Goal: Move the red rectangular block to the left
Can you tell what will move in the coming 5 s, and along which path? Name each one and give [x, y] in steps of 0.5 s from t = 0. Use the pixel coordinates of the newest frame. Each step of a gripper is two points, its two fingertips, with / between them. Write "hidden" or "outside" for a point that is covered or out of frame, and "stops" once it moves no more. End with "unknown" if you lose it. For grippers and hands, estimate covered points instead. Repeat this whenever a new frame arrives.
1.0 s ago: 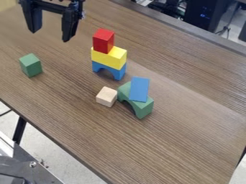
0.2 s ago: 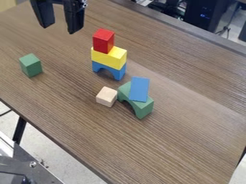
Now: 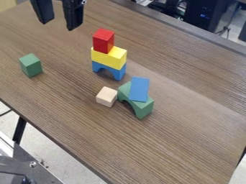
red cube block: [103, 41] [103, 41] [103, 41] [103, 41] [103, 41] [103, 41] [103, 41] [103, 41] [103, 41] [101, 39] [66, 25]
black robot gripper: [46, 22]/[72, 29] [63, 20]/[91, 30] [84, 19]/[115, 30] [91, 25]/[121, 34] [84, 27]/[113, 35] [77, 30]/[105, 36] [81, 30]/[109, 36] [89, 33]/[116, 38] [94, 37]/[117, 43] [92, 34]/[111, 39] [55, 21]/[78, 25]

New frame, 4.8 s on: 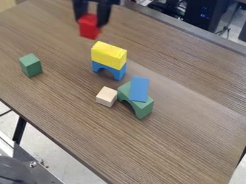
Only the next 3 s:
red cube block: [90, 26] [42, 27] [43, 38] [45, 51] [49, 62] [49, 64] [47, 69]
black robot gripper: [80, 21]/[101, 27] [30, 24]/[55, 26] [32, 36]/[56, 38] [35, 48]/[57, 52] [40, 56]/[59, 63] [39, 58]/[59, 65] [38, 65]/[57, 70]

